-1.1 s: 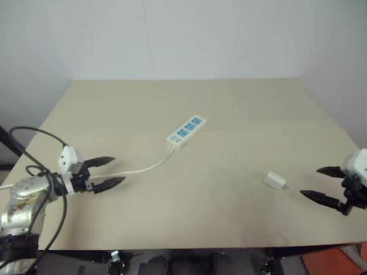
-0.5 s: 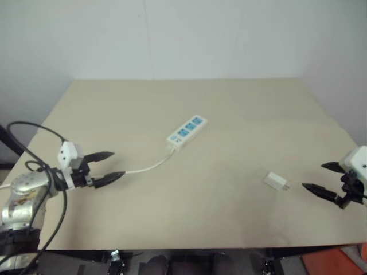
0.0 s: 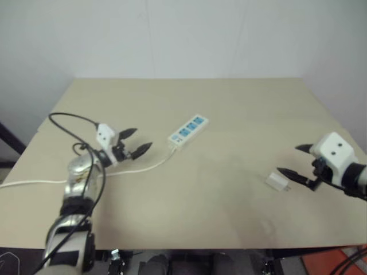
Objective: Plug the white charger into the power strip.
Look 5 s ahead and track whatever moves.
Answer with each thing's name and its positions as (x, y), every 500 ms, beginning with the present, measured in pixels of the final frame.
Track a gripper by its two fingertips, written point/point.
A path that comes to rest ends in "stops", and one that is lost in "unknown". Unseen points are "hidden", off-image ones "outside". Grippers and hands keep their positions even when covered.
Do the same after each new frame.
white power strip with blue sockets: (188, 132) (192, 131) (192, 131) (193, 131) (196, 140) (200, 172) (200, 181) (200, 183) stops
left gripper: (138, 128)/(153, 143) (165, 133)/(179, 144) (177, 135)/(192, 144) (178, 135)/(192, 144) (179, 141)/(190, 152) (178, 164)/(182, 183) (177, 170)/(180, 191) (178, 172)/(180, 192) stops
right gripper: (276, 168)/(295, 147) (226, 157)/(244, 136) (228, 154)/(247, 136) (229, 154)/(248, 136) (230, 155)/(249, 137) (238, 157)/(255, 138) (253, 166)/(264, 144) (257, 173)/(267, 152) (261, 181)/(270, 160) (264, 182)/(272, 166) (265, 181)/(273, 172)

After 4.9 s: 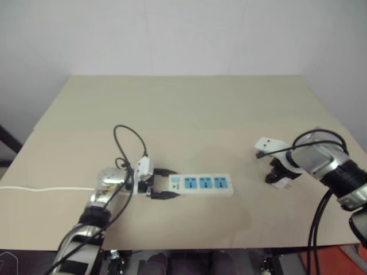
white charger: (279, 180) (254, 173) (223, 165) (196, 162) (193, 167) (190, 172) (189, 174) (189, 175) stops
right gripper: (265, 181)/(273, 171) (242, 173)/(249, 164) (214, 163)/(219, 154) (189, 161)/(193, 151) (186, 166)/(190, 156) (183, 172)/(187, 162) (181, 174)/(185, 163) (181, 175)/(185, 164) (181, 177)/(185, 166) (180, 178)/(184, 167) (179, 184)/(182, 166)

